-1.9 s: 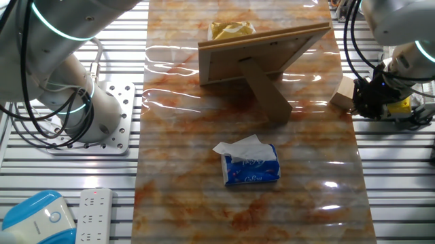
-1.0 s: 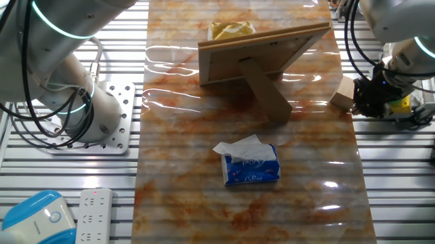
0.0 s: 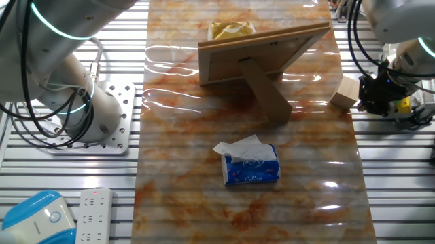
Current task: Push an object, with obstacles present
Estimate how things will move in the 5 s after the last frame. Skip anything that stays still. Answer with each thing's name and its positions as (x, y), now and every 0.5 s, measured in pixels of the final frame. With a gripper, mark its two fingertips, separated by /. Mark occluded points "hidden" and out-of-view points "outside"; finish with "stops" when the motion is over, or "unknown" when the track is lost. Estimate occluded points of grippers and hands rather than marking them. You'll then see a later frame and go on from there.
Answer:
wooden cube: (347, 93) (347, 93) (347, 93) (345, 92) (341, 90) (337, 88) (334, 85) stops
gripper: (362, 110)/(362, 110) (368, 108)/(368, 108) (360, 110)/(360, 110) (360, 107)/(360, 107) (355, 105)/(355, 105) (350, 98)/(350, 98) (348, 90)/(348, 90) (346, 83)/(346, 83) (351, 88)/(351, 88) (352, 95)/(352, 95) (351, 97)/(351, 97)

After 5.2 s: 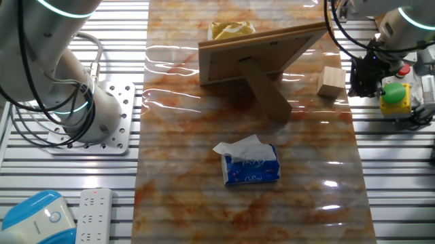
wooden cube: (332, 82) (332, 82) (332, 81) (333, 79) (333, 76) (330, 69) (328, 63) (324, 59) (321, 57) (317, 53) (312, 49)
gripper: (352, 97)/(352, 97) (346, 100)/(346, 100) (342, 101)/(342, 101) (343, 96)/(343, 96) (343, 87)/(343, 87) (341, 80)/(341, 80) (337, 75)/(337, 75) (336, 72)/(336, 72) (334, 68)/(334, 68) (328, 63)/(328, 63) (323, 60)/(323, 60)

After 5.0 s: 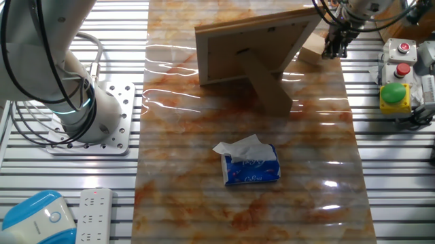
wooden picture frame: (253, 51) (253, 52) (254, 52) (256, 56) stops
gripper: (323, 60)/(323, 60) (322, 60)/(322, 60) (326, 65)/(326, 65) (332, 65)/(332, 65) (334, 64)/(334, 64) (334, 63)/(334, 63) (333, 61)/(333, 61) (331, 58)/(331, 58) (325, 60)/(325, 60) (321, 60)/(321, 60) (319, 60)/(319, 60)

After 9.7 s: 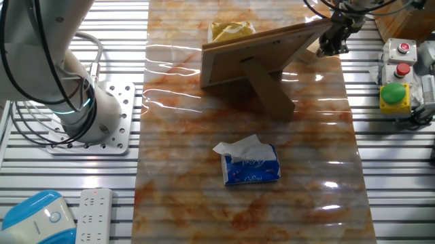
wooden cube: (308, 48) (307, 47) (305, 45) (300, 42) (295, 39) (290, 36) (286, 33) (283, 29) (281, 23) (278, 19) (277, 16)
gripper: (320, 59)/(320, 59) (320, 57)/(320, 57) (317, 57)/(317, 57) (311, 56)/(311, 56) (305, 53)/(305, 53) (297, 51)/(297, 51) (289, 49)/(289, 49) (285, 44)/(285, 44) (281, 39)/(281, 39) (280, 35)/(280, 35) (278, 30)/(278, 30)

